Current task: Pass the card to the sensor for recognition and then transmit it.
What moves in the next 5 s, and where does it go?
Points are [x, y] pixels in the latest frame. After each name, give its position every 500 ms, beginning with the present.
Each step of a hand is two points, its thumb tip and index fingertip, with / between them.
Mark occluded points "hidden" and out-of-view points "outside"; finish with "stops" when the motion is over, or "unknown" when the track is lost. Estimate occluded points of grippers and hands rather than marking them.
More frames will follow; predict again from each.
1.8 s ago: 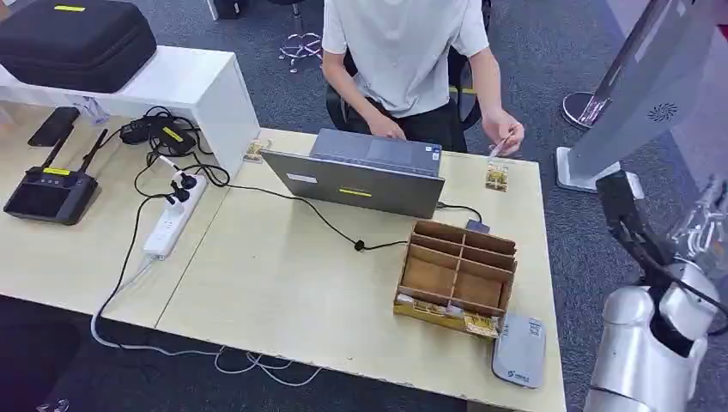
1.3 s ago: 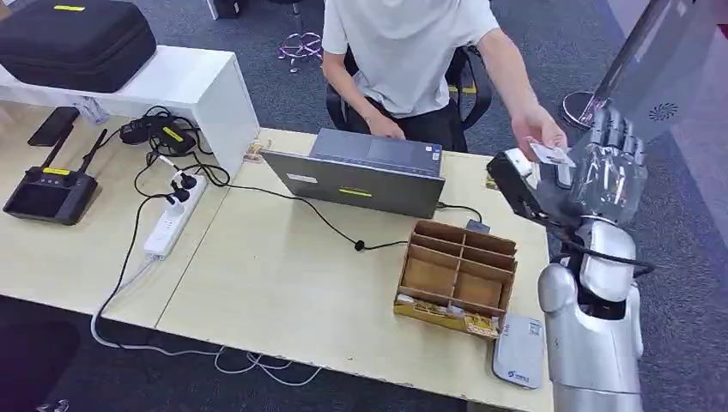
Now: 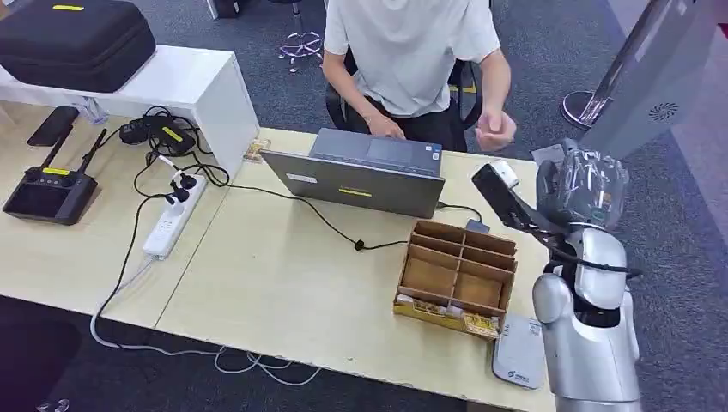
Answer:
white ID card: [553, 158] [576, 213] [599, 268] [600, 301] [586, 319] [572, 337] [559, 335] [548, 339] [596, 250] [598, 191] [532, 176]
robot hand: [548, 163]/[566, 142] [570, 215]/[593, 200] [592, 268]/[620, 257] [592, 300]/[620, 291] [579, 318]/[603, 308] [565, 336]/[586, 326] [557, 332]/[578, 323] [548, 339]/[566, 328] [591, 252]/[616, 239] [612, 195]/[648, 169] [601, 181]/[653, 129]
human hand on the left: [403, 135]/[396, 142] [406, 124]/[402, 134] [410, 113]/[409, 125] [412, 107]/[413, 121] [411, 105]/[414, 120] [411, 104]/[415, 118] [411, 104]/[415, 118] [412, 104]/[415, 118] [405, 121]/[402, 130] [401, 131]/[395, 138] [401, 131]/[395, 138]
human hand on the right: [485, 126]/[480, 138] [451, 117]/[449, 128] [417, 108]/[417, 119] [404, 104]/[405, 114] [403, 102]/[406, 113] [403, 100]/[406, 112] [403, 100]/[406, 112] [403, 100]/[406, 112] [479, 118]/[474, 131] [519, 133]/[513, 146] [505, 145]/[509, 151]

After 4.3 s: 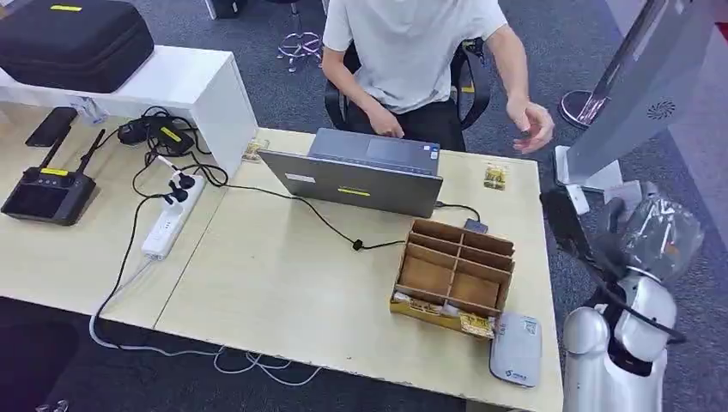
white ID card: [624, 197] [559, 182] [493, 167] [464, 168] [456, 167] stops
robot hand: [617, 200]/[646, 186] [605, 187]/[651, 145] [594, 173]/[656, 105] [551, 197]/[617, 123] [507, 291]/[546, 216] [480, 340]/[499, 264] [457, 354]/[473, 277] [459, 353]/[477, 275] [481, 352]/[504, 272] [493, 348]/[517, 278] [476, 354]/[499, 283]
human hand on the left: [402, 131]/[395, 138] [401, 131]/[395, 138] [400, 131]/[395, 138] [400, 131]/[395, 138] [400, 130]/[395, 138] [405, 130]/[398, 137] [409, 113]/[412, 127] [408, 107]/[409, 122] stops
human hand on the right: [524, 129]/[515, 143] [511, 140]/[511, 149] [497, 151]/[506, 155] [471, 159]/[481, 162] [462, 158]/[471, 160] [437, 122]/[440, 129] [404, 115]/[405, 124] [401, 106]/[405, 117] stops

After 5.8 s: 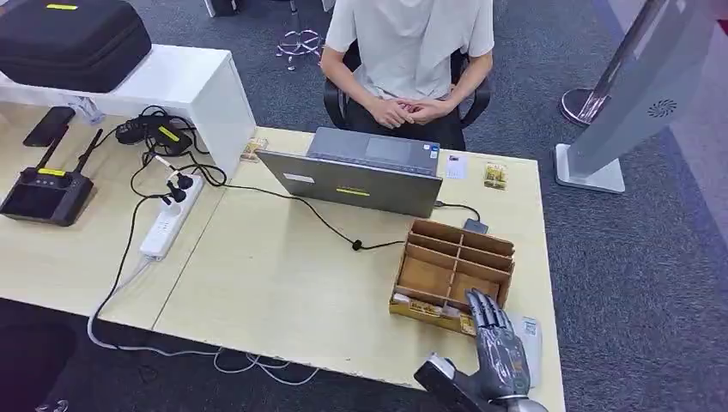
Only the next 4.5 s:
brown cardboard organizer box: [453, 278] [453, 288] [453, 301] stops
small yellow packet: [477, 326] [472, 340] [469, 350] [493, 278] [535, 182] [567, 122] [550, 135] [520, 159] [496, 177] [495, 175]
robot hand: [449, 364]/[470, 292] [459, 361]/[464, 320] [464, 360]/[461, 338] [487, 288]/[486, 265] [527, 190]/[530, 166] [559, 126]/[569, 99] [557, 127]/[568, 98] outside outside outside
human hand on the left: [411, 104]/[413, 120] [411, 104]/[413, 120] [411, 104]/[413, 120] [405, 119]/[403, 129] [401, 130]/[395, 137] stops
human hand on the right: [402, 101]/[407, 114] [402, 101]/[407, 114] [402, 101]/[407, 114] [460, 141]/[460, 156] [522, 152]/[526, 164] [553, 127]/[566, 128] [544, 138]/[555, 140] [511, 154]/[522, 165] [485, 168]/[496, 184] [485, 169]/[496, 182]

